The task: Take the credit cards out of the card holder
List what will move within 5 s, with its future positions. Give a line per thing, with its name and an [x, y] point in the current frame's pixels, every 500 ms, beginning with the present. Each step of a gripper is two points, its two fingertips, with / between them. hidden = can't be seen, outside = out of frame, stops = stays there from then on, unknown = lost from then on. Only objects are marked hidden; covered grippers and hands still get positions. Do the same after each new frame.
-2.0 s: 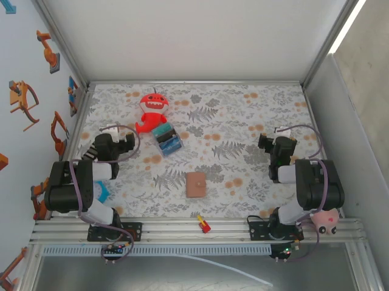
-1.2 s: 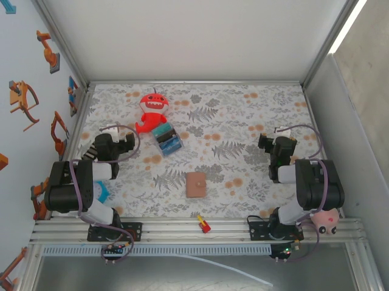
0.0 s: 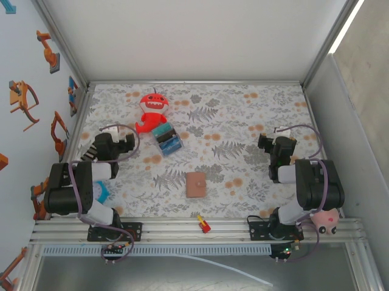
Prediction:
pink leather card holder: [196, 184] [196, 184] [196, 184] [196, 184] [196, 184] [196, 184] [196, 184] [196, 184] [197, 184] hidden [190, 162]
robot's left gripper: [109, 137]/[129, 135] [103, 130]/[125, 126] [121, 136]/[144, 135] [129, 146]/[151, 147] [124, 155]/[144, 151] [113, 160]/[133, 152] [115, 161]/[135, 154] [116, 161]/[137, 154] [117, 161]/[137, 154] [118, 157]/[138, 147] [138, 152]/[156, 144]
robot's right gripper: [267, 135]/[287, 139] [269, 130]/[291, 135] [261, 131]/[283, 134] [236, 151]/[258, 152] [212, 168]/[232, 168] [196, 177]/[216, 179] [186, 181]/[206, 181] [187, 186]/[208, 185] [189, 187]/[206, 186] [193, 183]/[207, 181] [187, 171]/[200, 167]

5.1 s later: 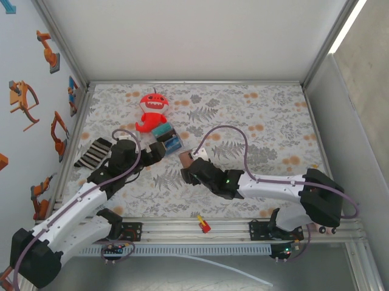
pink leather card holder: [190, 162] [187, 159] [185, 157] [182, 155] [177, 155] [176, 165] [179, 166] [181, 163] [183, 160] [186, 156] [194, 148]
robot's left gripper: [144, 152]/[161, 145] [166, 150]/[179, 145] [174, 152]/[186, 149] [179, 151]/[182, 150] [172, 149]/[174, 149] [174, 155]/[175, 156] [177, 156]/[178, 157] [178, 156]/[178, 158] [178, 151]/[179, 153] [171, 144]/[178, 149] [166, 147]/[176, 148]
robot's right gripper: [186, 168]/[198, 163] [183, 164]/[195, 158] [181, 163]/[193, 157] [178, 161]/[191, 155] [173, 160]/[191, 150] [182, 163]/[196, 149] [185, 169]/[194, 158] [183, 169]/[190, 159] [181, 167]/[185, 161] [188, 163]/[190, 161] [196, 153]/[198, 151]

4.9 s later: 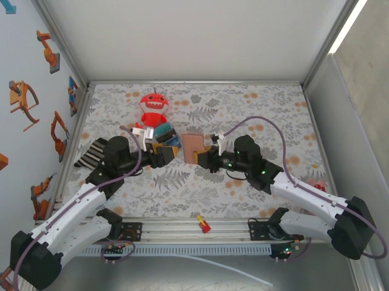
pink leather card holder: [193, 149] [196, 145] [191, 146] [191, 145] [191, 147] [181, 146] stops
robot's left gripper: [168, 146]/[176, 149] [171, 147]/[181, 151] [181, 143]/[186, 146] [189, 144]/[189, 145] [189, 146]/[189, 146] [177, 144]/[179, 144] stops
robot's right gripper: [194, 154]/[196, 153] [196, 151]/[198, 150] [191, 152]/[192, 151] [191, 151]/[192, 150] [196, 154]/[200, 151] [199, 150]/[205, 148] [187, 145]/[191, 144] [185, 147]/[189, 145] [182, 148]/[188, 145] stops

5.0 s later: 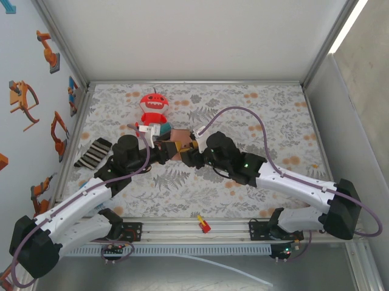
pink leather card holder: [180, 145] [181, 145] [181, 145] [182, 145] [183, 144] [184, 145] [185, 147] [188, 149] [187, 149] stops
robot's left gripper: [178, 143]/[179, 143] [178, 143]/[180, 143] [179, 143]/[180, 144] [181, 143]/[182, 143] [182, 143]/[184, 143] [182, 144]/[184, 144] [182, 145]/[183, 145] [185, 147]/[186, 148] [179, 149]/[180, 151] [180, 152]/[180, 152] [176, 146]/[176, 147]
robot's right gripper: [182, 151]/[190, 145] [186, 148]/[192, 145] [184, 153]/[192, 147] [186, 152]/[193, 146] [189, 149]/[194, 146] [191, 149]/[193, 148] [196, 146]/[207, 140] [191, 143]/[196, 140] [193, 142]/[194, 141] [193, 142]/[196, 141] [202, 140]/[208, 140]

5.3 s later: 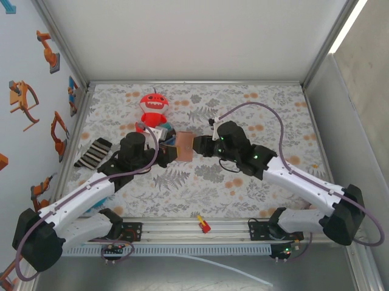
pink leather card holder: [184, 146] [184, 144] [184, 144] [183, 143] [181, 142] [181, 140] [186, 138] [189, 138] [188, 141] [190, 142] [193, 143]
robot's right gripper: [194, 141]/[199, 141] [185, 144]/[191, 144] [183, 145]/[189, 145] [185, 145]/[188, 145] [188, 143]/[189, 143] [195, 143]/[195, 143] [197, 145]/[203, 144] [199, 146]/[204, 143] [197, 146]/[200, 142] [197, 145]/[197, 145] [201, 146]/[202, 145]

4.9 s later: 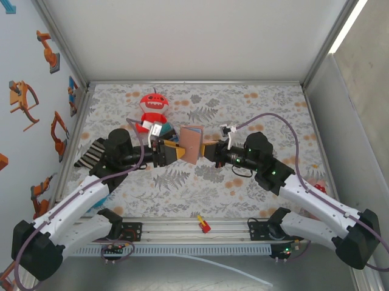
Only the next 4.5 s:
pink leather card holder: [191, 144] [198, 142] [201, 142] [198, 142] [194, 143] [193, 143] [197, 143] [200, 143] stops
robot's left gripper: [181, 147]/[184, 151] [181, 146]/[188, 151] [187, 145]/[196, 150] [187, 146]/[192, 149] [189, 148]/[189, 148] [189, 147]/[190, 147] [191, 147]/[191, 147] [194, 148]/[194, 148] [196, 145]/[196, 145] [197, 146]/[197, 145]
robot's right gripper: [200, 146]/[200, 146] [207, 144]/[207, 144] [209, 144]/[210, 144] [209, 144]/[210, 144] [207, 146]/[208, 146] [205, 146]/[206, 145] [202, 144]/[209, 142] [200, 145]/[212, 141] [201, 147]/[215, 141] [205, 145]/[216, 141]

